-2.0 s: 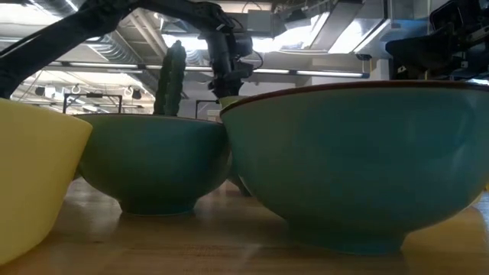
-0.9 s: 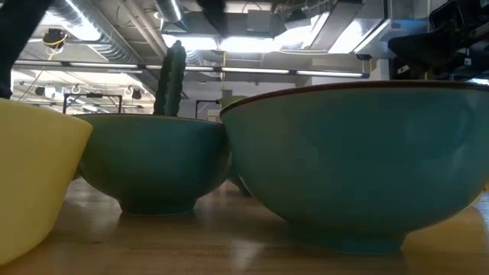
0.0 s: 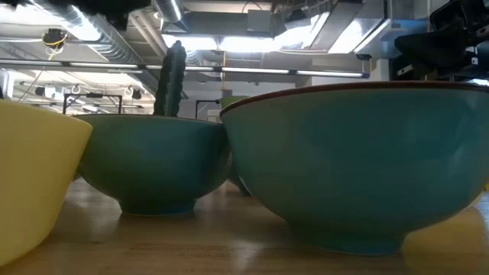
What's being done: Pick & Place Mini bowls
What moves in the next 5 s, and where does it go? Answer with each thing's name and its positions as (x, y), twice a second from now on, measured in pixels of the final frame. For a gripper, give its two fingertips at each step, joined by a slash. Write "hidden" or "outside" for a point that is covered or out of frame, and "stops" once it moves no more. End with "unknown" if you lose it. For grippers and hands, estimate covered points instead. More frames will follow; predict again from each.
robot's left gripper: (149, 0)/(149, 0) (132, 8)/(132, 8) (140, 17)/(140, 16) outside (163, 27)/(163, 27) outside outside (132, 4)/(132, 3) (133, 14)/(133, 14) stops
robot's right gripper: (392, 34)/(390, 36) (394, 25)/(392, 26) (389, 2)/(388, 3) outside (377, 24)/(376, 25) (377, 14)/(376, 14) (371, 4)/(370, 5) (342, 11)/(342, 11) (382, 28)/(380, 36) (398, 93)/(390, 103) (412, 137)/(405, 141)

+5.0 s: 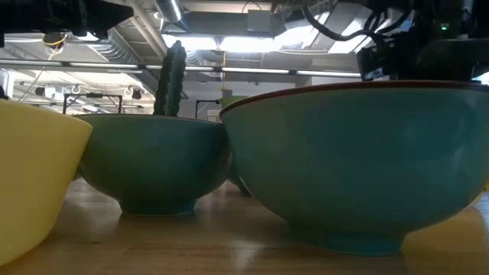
small yellow bowl: (432, 173) (432, 173) (432, 173) (432, 173) (432, 173) (431, 173) (386, 114) (341, 56) (321, 50) (317, 79) hidden
robot's left gripper: (133, 13)/(133, 13) (133, 12)/(133, 12) (130, 7)/(130, 7) (130, 7)/(130, 7) (130, 7)/(130, 7) (130, 7)/(130, 7) (130, 7)/(130, 7) (130, 8)/(130, 7) (130, 5)/(130, 5) (127, 1)/(127, 0) outside
robot's right gripper: (412, 137)/(405, 141) (402, 135)/(395, 140) (396, 135)/(391, 140) (398, 147)/(398, 151) (390, 165)/(390, 165) (392, 172)/(391, 171) (380, 142)/(380, 142) (332, 38)/(332, 38) (327, 63)/(327, 63) (322, 106)/(322, 106) (322, 107)/(322, 107)

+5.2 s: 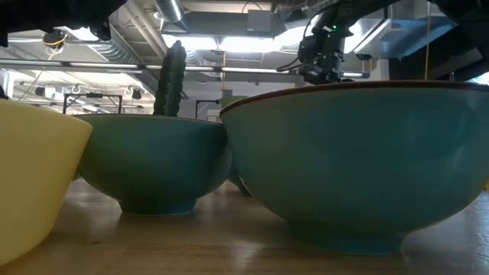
robot's left gripper: outside outside outside outside (127, 7)/(126, 7) (127, 13)/(127, 13) (125, 20)/(125, 20) (125, 21)/(125, 21) (130, 27)/(129, 27) outside (158, 11)/(158, 11)
robot's right gripper: (323, 107)/(323, 107) (325, 117)/(326, 117) (323, 116)/(329, 118) (319, 99)/(330, 102) (301, 14)/(301, 16) outside outside outside outside outside (353, 2)/(353, 2)

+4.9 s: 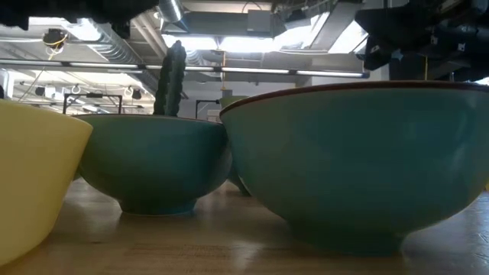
robot's left gripper: (157, 3)/(157, 2) (161, 43)/(161, 43) (165, 42)/(164, 41) (163, 39)/(162, 39) (163, 38)/(163, 38) (163, 38)/(163, 38) (149, 3)/(149, 3) (140, 16)/(140, 16) (139, 21)/(139, 21) stops
robot's right gripper: outside outside outside outside outside outside outside outside/(319, 1) stops

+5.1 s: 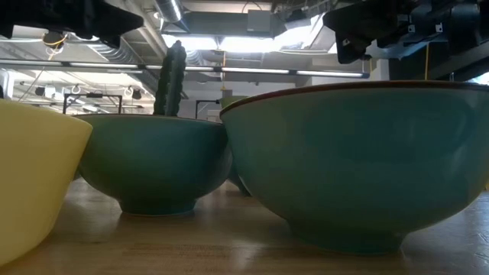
teal ceramic bowl: (266, 160) (266, 160) (266, 160) (266, 160) (266, 160) (266, 160) (266, 160) (266, 160) (266, 160) (265, 158) (255, 128)
robot's left gripper: (142, 22)/(142, 22) (142, 21)/(142, 21) (146, 24)/(146, 24) (145, 13)/(145, 13) (144, 12)/(143, 12) stops
robot's right gripper: outside/(317, 1) outside/(317, 1) outside/(317, 1) outside (282, 31)/(281, 33) (260, 104)/(268, 109) (271, 117)/(280, 122) (275, 139)/(285, 143) (264, 150)/(274, 153) (261, 153)/(262, 153) (247, 117)/(248, 118)

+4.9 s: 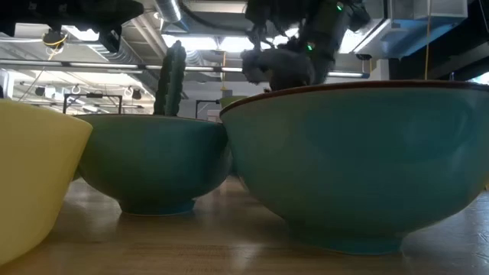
teal ceramic bowl: (256, 147) (250, 55) (263, 52) (274, 54) (276, 70) (279, 86) (281, 96) stops
robot's right gripper: (253, 136)/(253, 136) (244, 47)/(244, 48) (258, 12)/(258, 13) (271, 66)/(271, 67) (271, 91)/(271, 92) (279, 95)/(279, 96) (280, 106)/(282, 107) (278, 103)/(281, 107) (273, 64)/(277, 68) (307, 26)/(307, 26) (326, 82)/(324, 83)

